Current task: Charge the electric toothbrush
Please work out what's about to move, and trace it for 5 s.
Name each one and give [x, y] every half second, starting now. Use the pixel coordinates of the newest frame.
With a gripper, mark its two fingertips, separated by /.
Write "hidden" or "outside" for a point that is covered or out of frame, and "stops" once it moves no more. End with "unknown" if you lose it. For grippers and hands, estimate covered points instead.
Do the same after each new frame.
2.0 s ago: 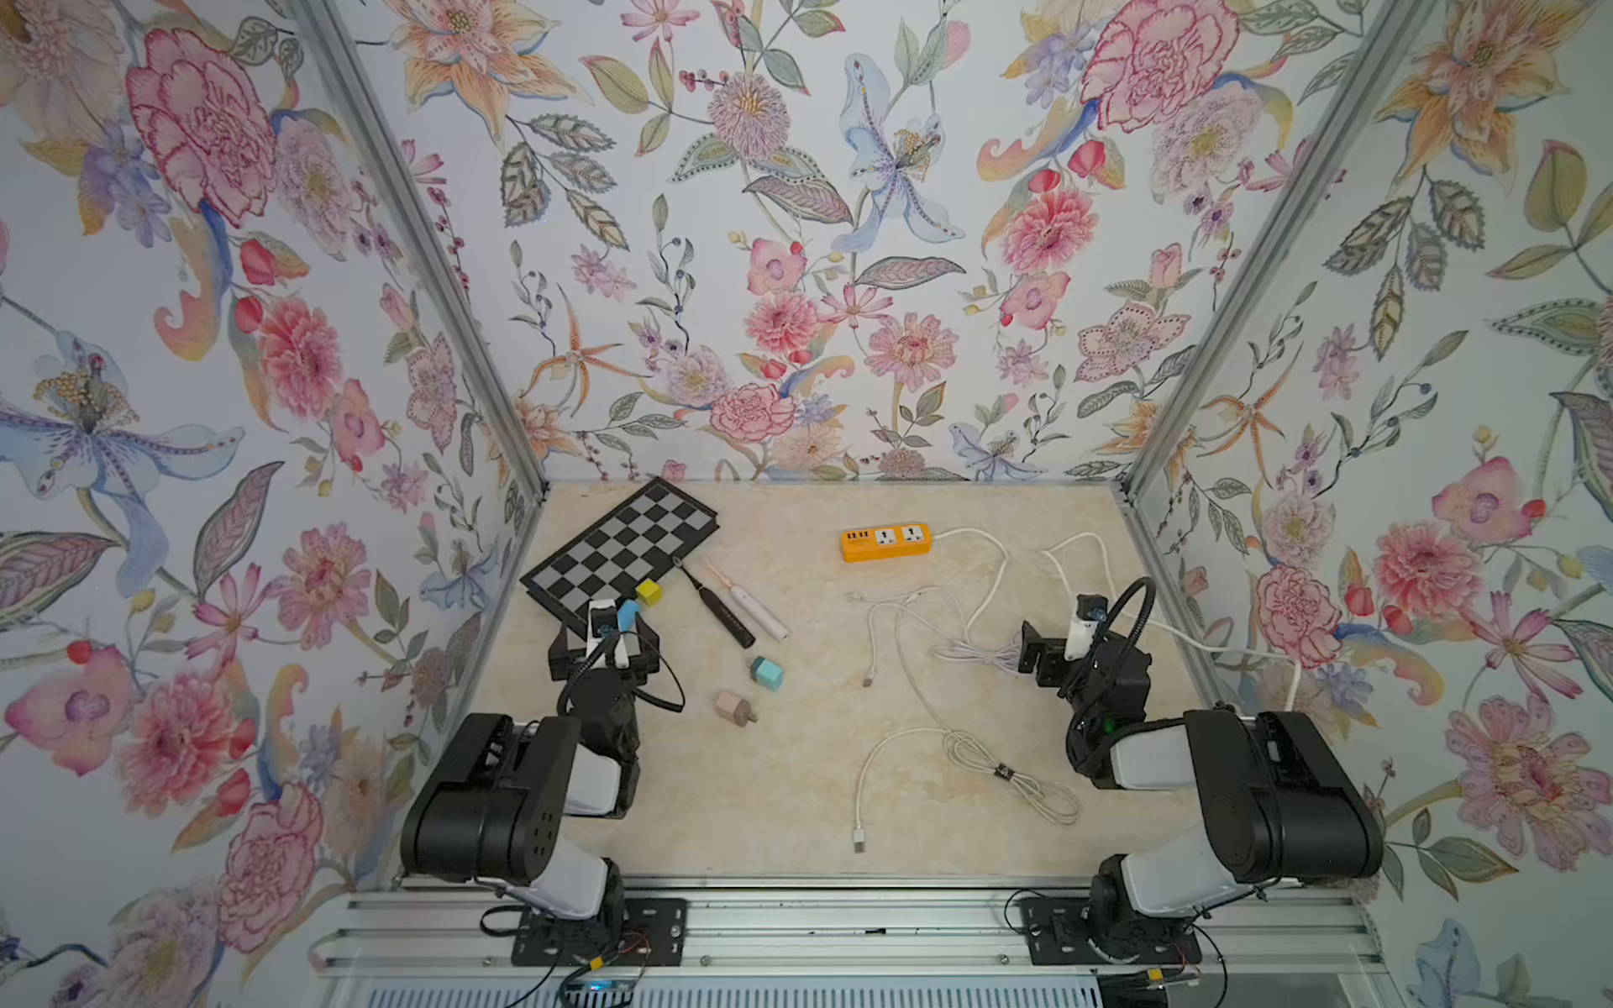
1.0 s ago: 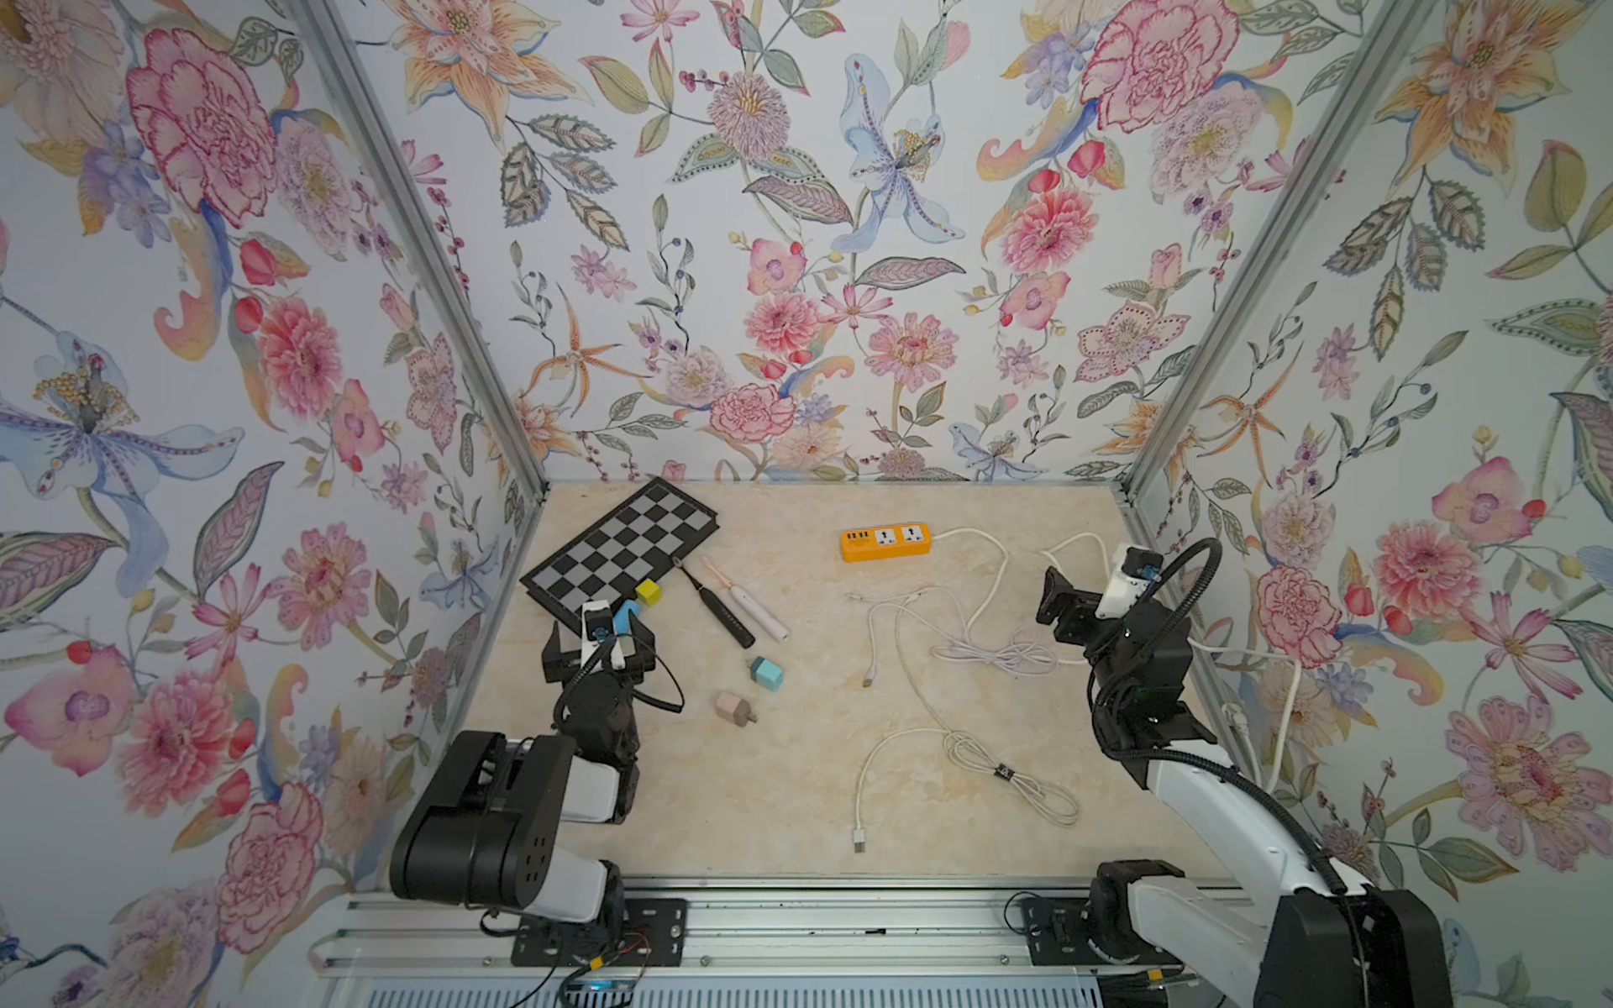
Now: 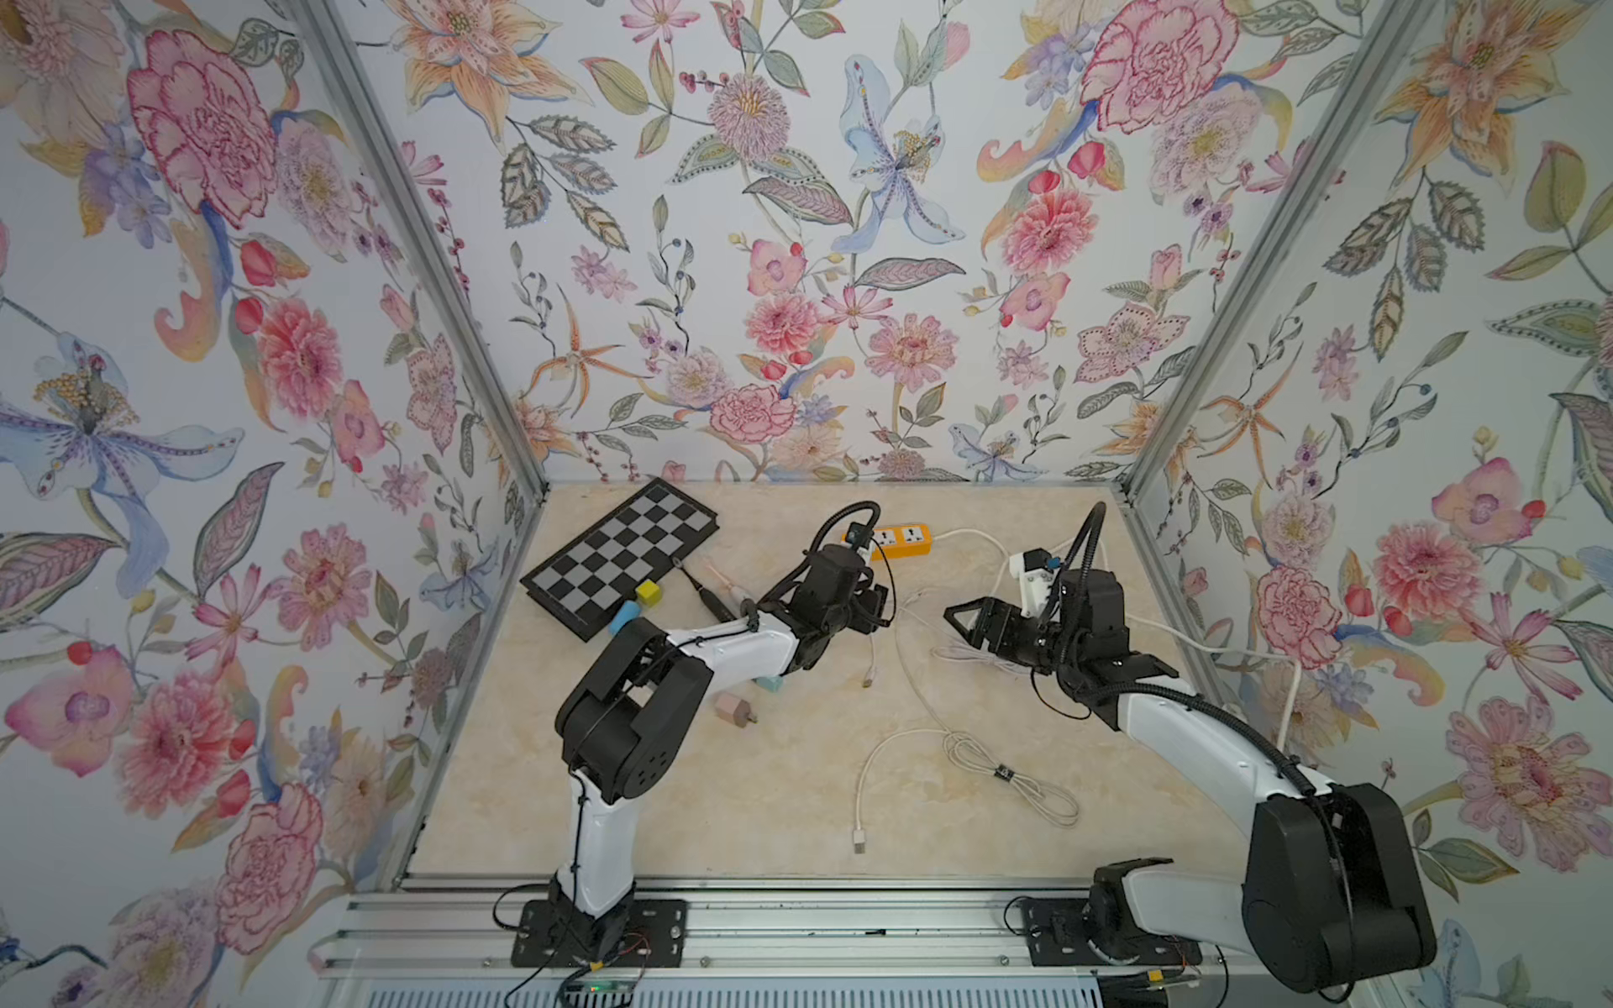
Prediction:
robot's left gripper: [852, 581]/[887, 588] [858, 640]/[882, 650] [858, 656]/[878, 667] [862, 678]/[865, 680] [852, 632]/[854, 635] [863, 614]/[864, 617] [855, 602]/[868, 624] [813, 525]/[844, 535] [875, 592]/[866, 561] [875, 567]/[874, 563] [883, 570]/[874, 552]
robot's right gripper: [947, 612]/[977, 625] [959, 621]/[989, 635] [959, 623]/[989, 637] [959, 622]/[990, 637] [917, 612]/[936, 625] [877, 600]/[880, 617] [867, 595]/[867, 596] [896, 565]/[896, 565] [908, 548]/[909, 548] stops

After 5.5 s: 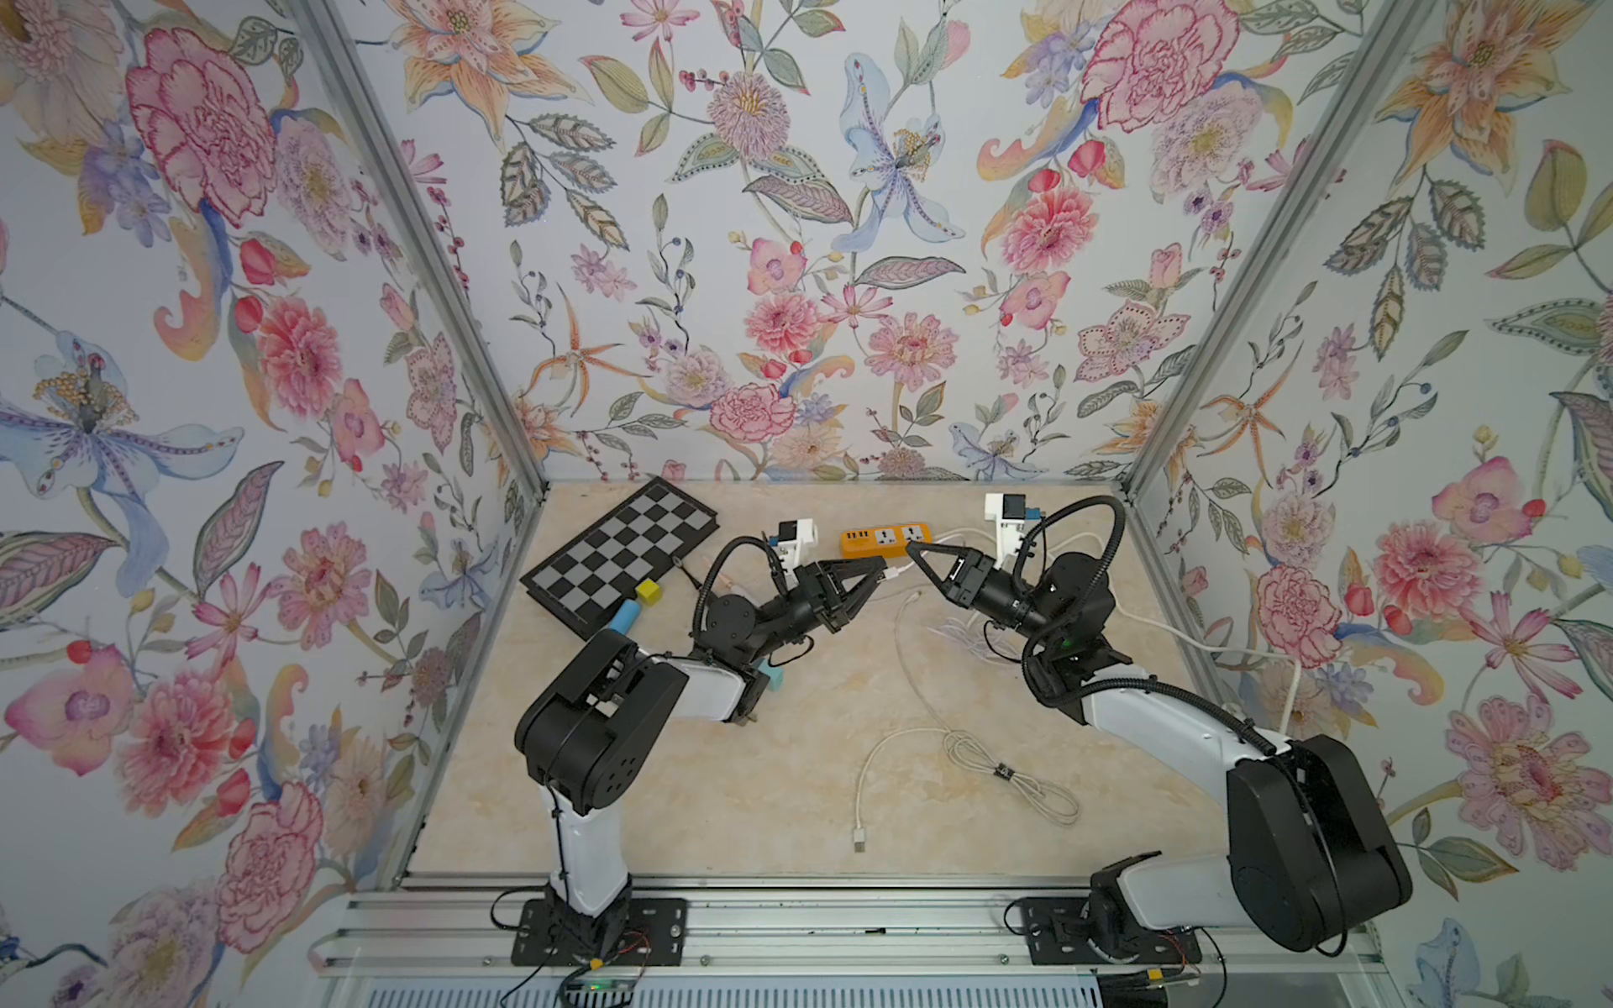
teal charger block: [769, 673] [769, 673] [769, 673] [769, 673] [769, 673] [769, 673] [769, 673] [769, 673] [769, 702] stops
robot's left gripper: [887, 570]/[883, 563] [888, 558]/[888, 558] [894, 542]/[894, 542] [894, 540]/[894, 540] [893, 546]/[893, 545] [791, 507]/[817, 509] [754, 580]/[783, 625] [754, 607]/[762, 654] [766, 618]/[771, 664] [773, 638]/[774, 686] [779, 652]/[778, 696]
robot's right gripper: [910, 546]/[910, 547] [907, 548]/[913, 552] [922, 550]/[920, 554] [906, 549]/[904, 551] [903, 547]/[903, 547] [953, 530]/[953, 530] [946, 546]/[947, 546] [944, 556]/[945, 556] stops

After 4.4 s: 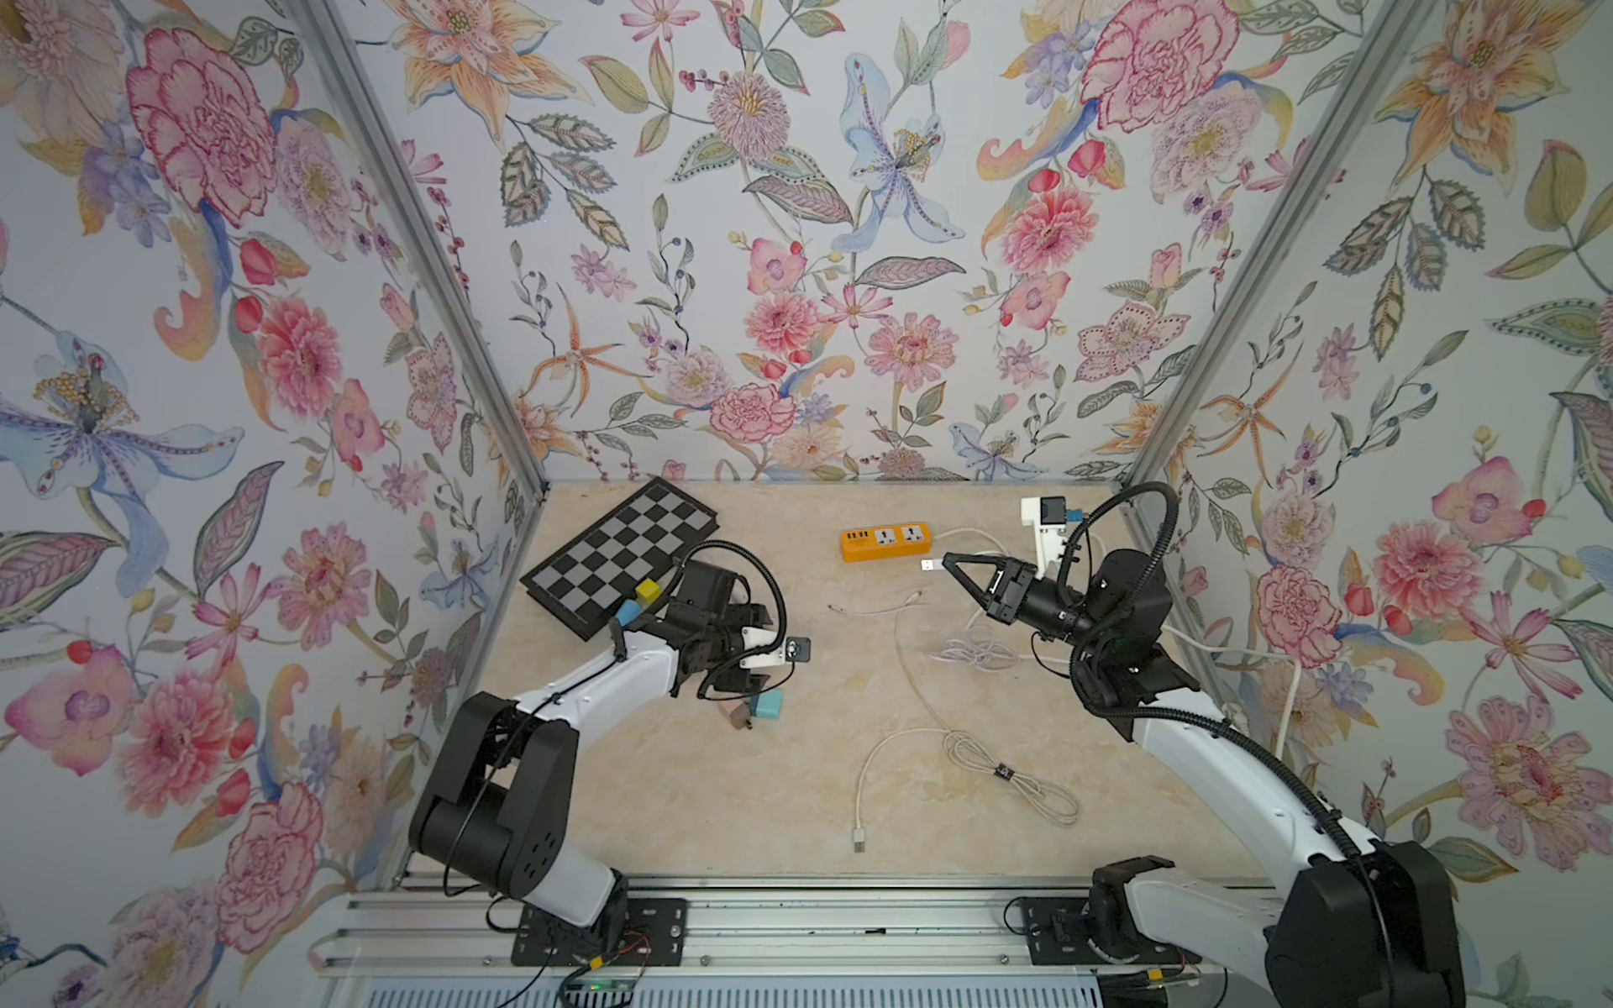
white USB cable: [955, 643] [958, 645] [958, 645] [956, 649] [952, 652] [944, 653] [937, 652] [932, 650] [932, 650] [930, 650] [919, 652]
teal charger block: [769, 706] [769, 708] [769, 708] [780, 691] [815, 628] [833, 601] [838, 598] [842, 599] [845, 594] stops
robot's left gripper: [769, 626]/[772, 674] [779, 651]/[779, 696] [769, 678]/[768, 721] [769, 685]/[770, 709] [820, 602]/[822, 628] [834, 588]/[836, 614] [837, 589]/[839, 614] [842, 593]/[844, 618] [843, 585]/[845, 612] [849, 584]/[851, 611] [850, 572]/[854, 602]
robot's right gripper: [946, 559]/[947, 559] [948, 561]/[949, 561] [948, 562]/[949, 562] [949, 568]/[951, 568] [927, 591]/[930, 585] [888, 610]/[890, 602] [878, 605]/[879, 598] [872, 606]/[873, 600] [874, 604]/[875, 598] stops

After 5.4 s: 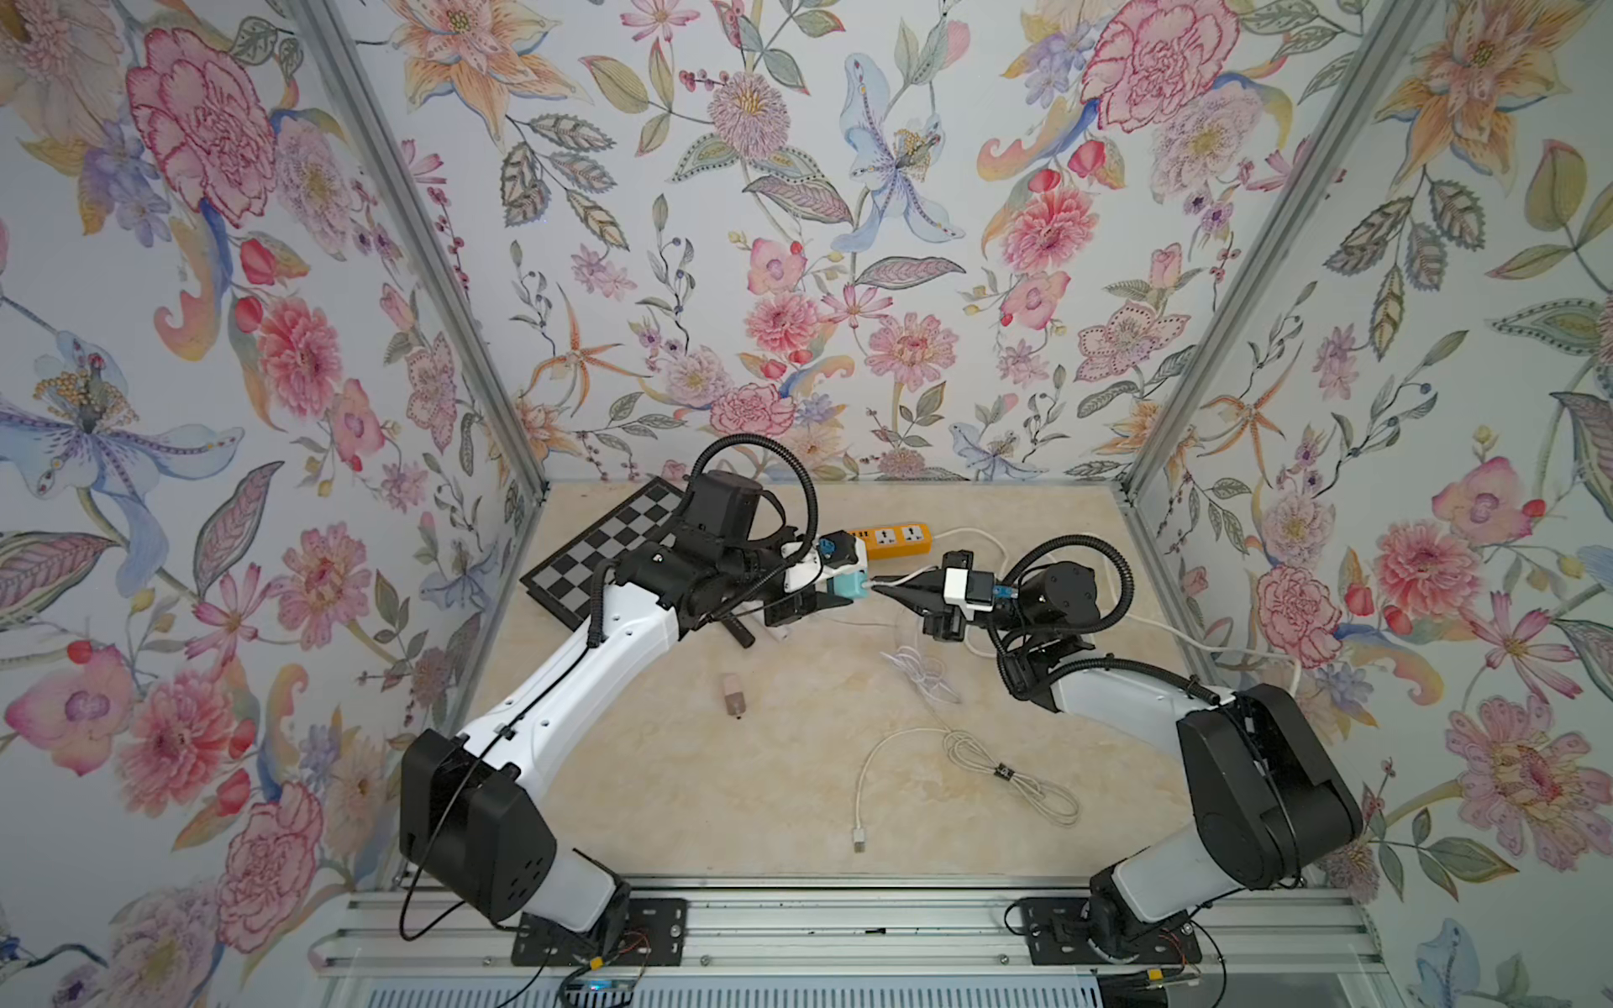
white USB cable: [910, 653] [895, 647] [867, 654] [839, 660] [817, 668] stops
teal charger block: [849, 582] [844, 575] hidden hidden hidden hidden hidden [882, 645] stops
robot's left gripper: [852, 570]/[858, 600] [852, 559]/[859, 590] [868, 588]/[871, 621] [845, 567]/[851, 598] [817, 583]/[826, 608] [874, 639]/[883, 662] [879, 620]/[909, 672] [799, 506]/[833, 504] [782, 534]/[804, 524] [782, 553]/[799, 545] [797, 552]/[799, 552]
robot's right gripper: [870, 589]/[871, 584] [862, 579]/[862, 575] [836, 610]/[836, 605] [855, 653]/[859, 619] [898, 635]/[914, 613] [981, 615]/[1007, 612] [991, 612]/[1019, 610] [985, 604]/[1012, 604] stops

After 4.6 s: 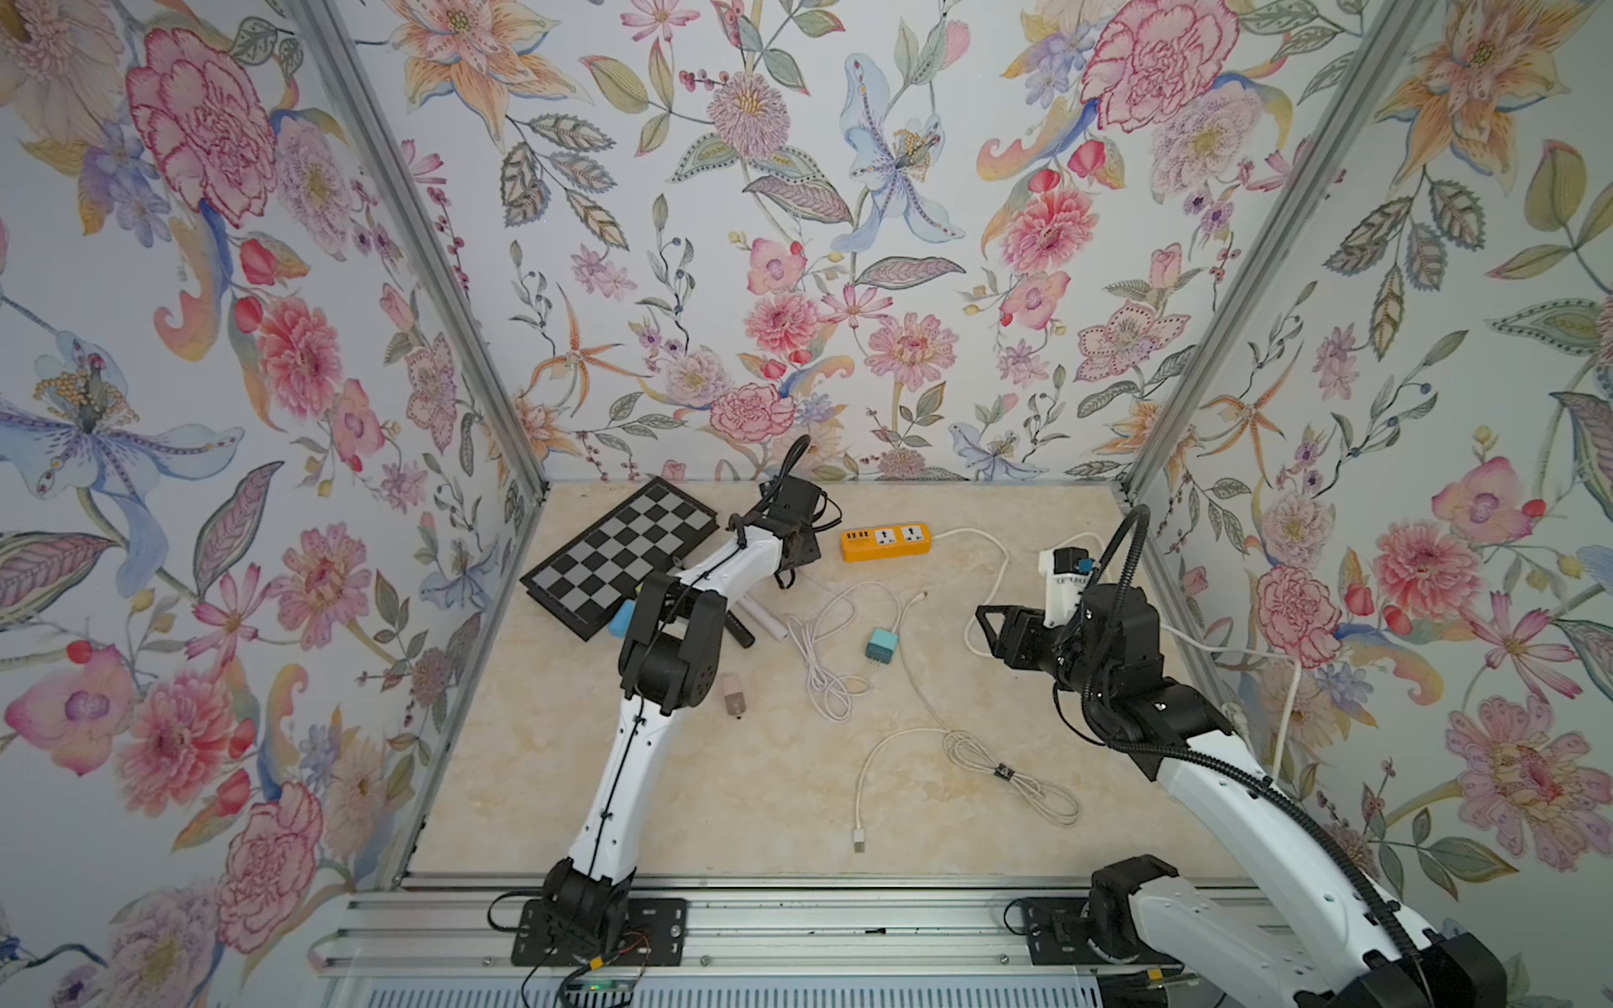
white USB cable: [822, 660] [822, 660] [831, 653] [843, 650] [858, 653] [862, 653] [869, 659] [884, 666] stops
teal charger block: [882, 645] [882, 645] [884, 647] [889, 657] [892, 667] [892, 668] [892, 672] [907, 679] stops
robot's left gripper: [783, 553]/[799, 546] [800, 555]/[802, 554] [825, 502]/[826, 501] [845, 496]/[845, 495] [869, 492]/[869, 492] [876, 492]/[876, 492] [848, 494]/[872, 482] [751, 537]/[791, 525] [746, 605]/[775, 591] [752, 617]/[770, 606] [777, 606]/[787, 599]
robot's right gripper: [979, 611]/[1009, 614] [973, 605]/[1002, 609] [934, 560]/[950, 569] [899, 525]/[908, 529] [885, 516]/[888, 517] [879, 514]/[879, 514] [891, 514]/[891, 514] [958, 525]/[960, 524] [946, 568]/[947, 568] [944, 574]/[945, 573] [911, 586]/[912, 586]

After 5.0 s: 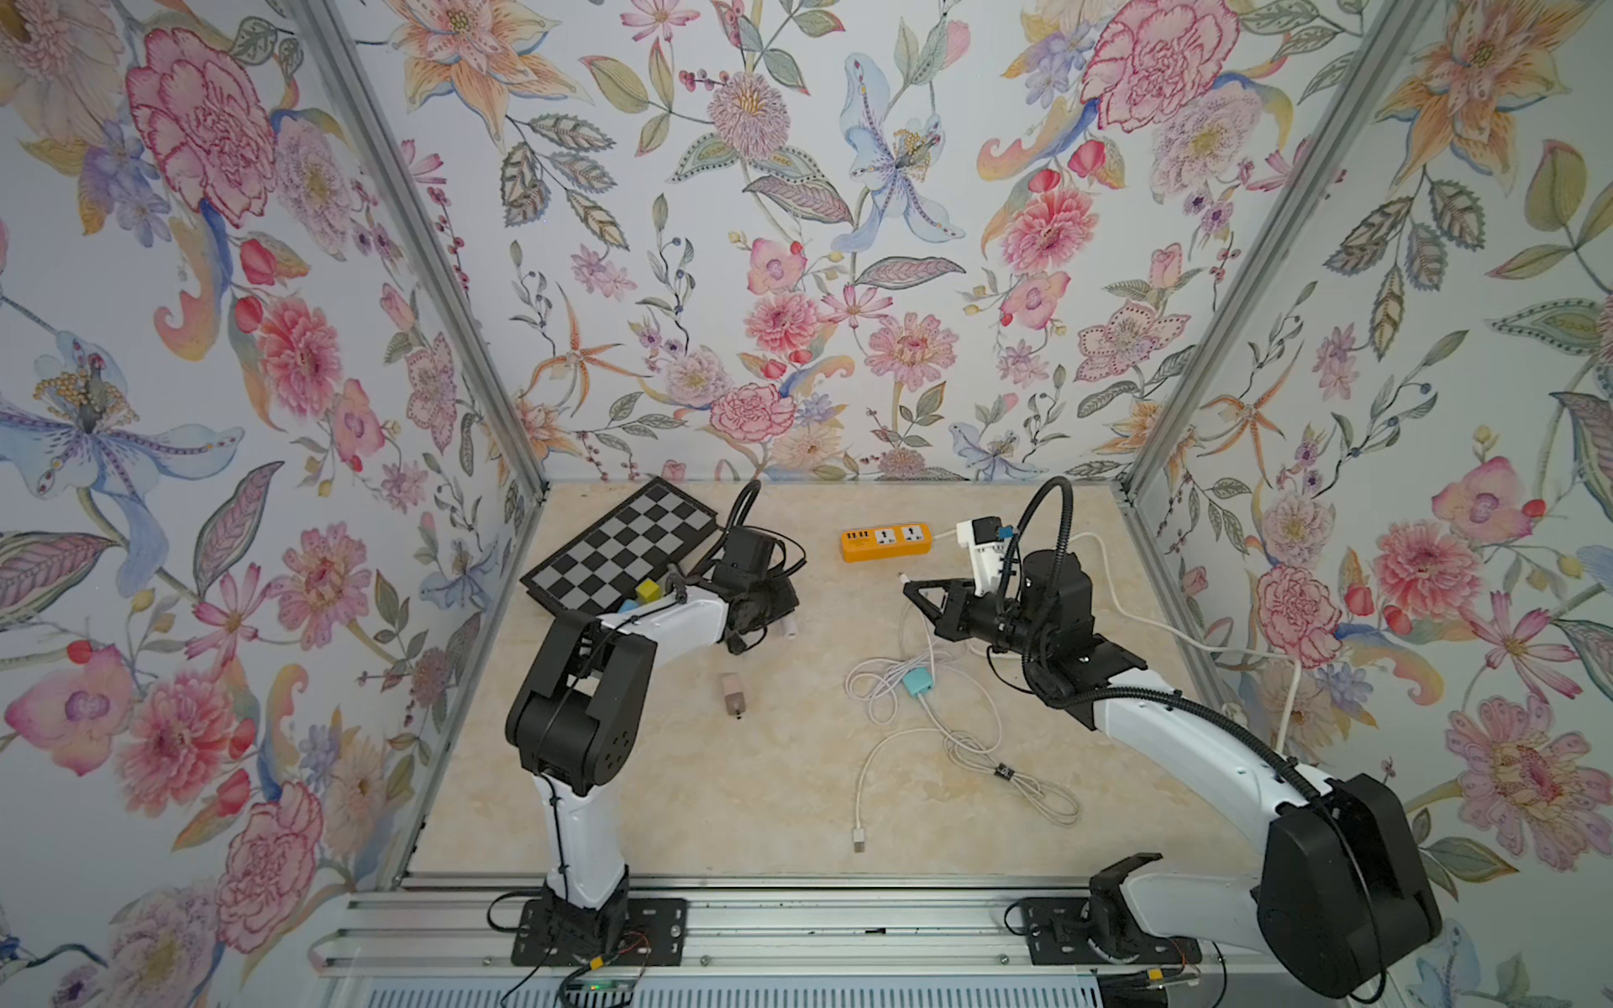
white and pink electric toothbrush: [756, 600] [804, 507] [806, 514] [808, 517] [809, 515] [809, 511] stops
robot's left gripper: [780, 600]/[789, 593] [809, 522]/[814, 513] [812, 530]/[817, 520] [812, 527]/[816, 517] [812, 529]/[815, 519] [813, 525]/[816, 515] stops
robot's right gripper: [905, 588]/[907, 588] [847, 602]/[848, 603] [831, 576]/[832, 577] [838, 588]/[839, 588] [839, 577]/[840, 577] [835, 576]/[836, 577] [834, 570]/[835, 571] stops

